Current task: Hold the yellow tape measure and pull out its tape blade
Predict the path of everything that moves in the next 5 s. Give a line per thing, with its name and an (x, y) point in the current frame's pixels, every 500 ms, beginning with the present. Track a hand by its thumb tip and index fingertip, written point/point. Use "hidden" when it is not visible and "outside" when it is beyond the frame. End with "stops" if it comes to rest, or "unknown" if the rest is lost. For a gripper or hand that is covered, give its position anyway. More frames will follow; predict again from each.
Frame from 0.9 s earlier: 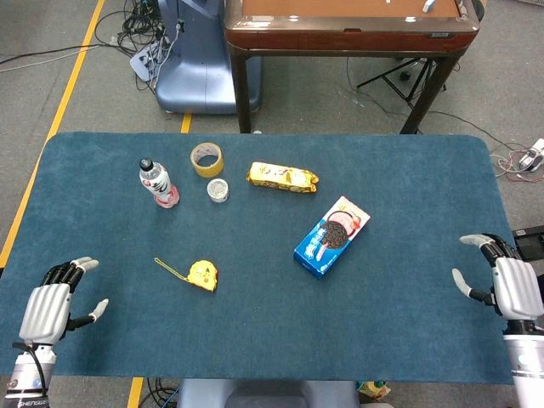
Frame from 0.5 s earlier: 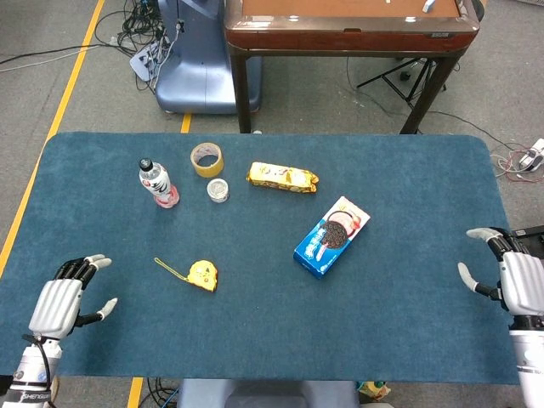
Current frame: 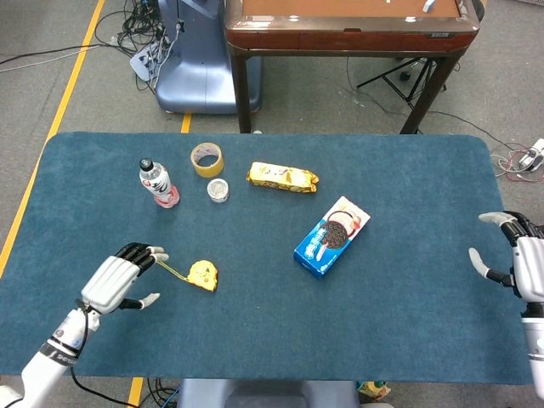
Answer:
yellow tape measure: (203, 275) (203, 275) (203, 275) (203, 275) (205, 275) (201, 266) (201, 251) (211, 239) (220, 235) stops
left robot hand: (159, 295)/(167, 257) (186, 290)/(203, 253) (195, 289)/(211, 254) (200, 289)/(214, 258) (205, 289)/(216, 260) (203, 280)/(209, 251) (203, 265)/(207, 235) (213, 252)/(214, 222) (223, 248)/(222, 217) (226, 246)/(225, 215) (227, 246)/(226, 215)
right robot hand: (471, 249)/(479, 217) (474, 251)/(483, 219) (477, 252)/(486, 221) (482, 253)/(490, 222) (483, 253)/(492, 223) (449, 250)/(454, 214) (372, 251)/(367, 205) (293, 255)/(281, 202) (252, 250)/(239, 197) (238, 245)/(226, 193) (235, 244)/(223, 191)

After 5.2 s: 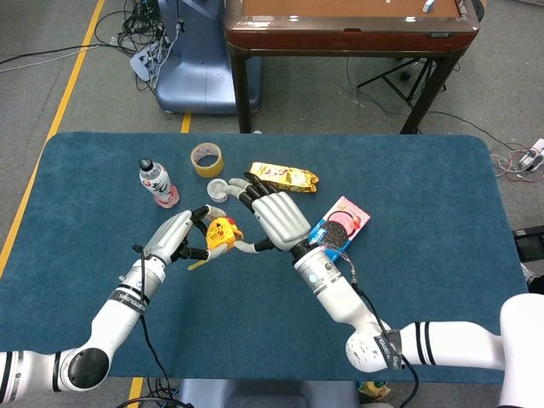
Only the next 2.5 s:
yellow tape measure: (224, 234) (219, 233) (217, 231) (213, 233) (203, 238) (195, 244)
left robot hand: (227, 246)/(226, 215) (223, 244)/(222, 214) (219, 243)/(218, 213) (215, 244)/(215, 215) (205, 249)/(206, 222) (196, 255)/(198, 228)
right robot hand: (235, 243)/(223, 190) (235, 229)/(224, 185) (235, 221)/(230, 203) (241, 214)/(240, 210) (263, 203)/(263, 199) (286, 192)/(286, 187)

